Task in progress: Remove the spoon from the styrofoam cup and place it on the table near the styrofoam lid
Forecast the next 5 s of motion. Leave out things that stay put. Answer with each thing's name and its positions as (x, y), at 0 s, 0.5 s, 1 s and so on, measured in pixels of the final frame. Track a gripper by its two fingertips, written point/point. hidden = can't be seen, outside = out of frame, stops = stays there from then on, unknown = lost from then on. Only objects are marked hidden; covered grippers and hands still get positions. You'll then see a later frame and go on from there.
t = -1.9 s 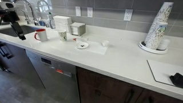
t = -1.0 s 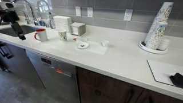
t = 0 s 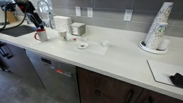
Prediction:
cream plastic spoon: (63, 33) (63, 33) (63, 33) (63, 33) (63, 33) (63, 33) (63, 33) (63, 33) (64, 33) (64, 32) (62, 27)
gripper: (43, 29)/(38, 28) (59, 25)/(52, 24) (64, 24)/(56, 22) (65, 24)/(57, 22) (69, 26)/(61, 24) (70, 30)/(62, 27) (69, 31)/(61, 27) (68, 31)/(64, 29) (67, 30)/(65, 29) (65, 29)/(64, 29) (64, 23)/(64, 23)

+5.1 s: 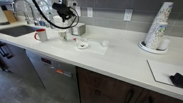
cream plastic spoon: (62, 26) (62, 19) (72, 22) (79, 32) hidden hidden hidden (92, 49) stops
gripper: (64, 22)/(64, 22) (64, 14)/(64, 14) (74, 17)/(74, 17) (84, 31)/(84, 30) (92, 41)/(92, 40) (94, 45)/(94, 45) (93, 49)/(94, 45) (93, 51)/(94, 42) (88, 43)/(86, 33) (86, 35)/(81, 28) (83, 21)/(74, 18)

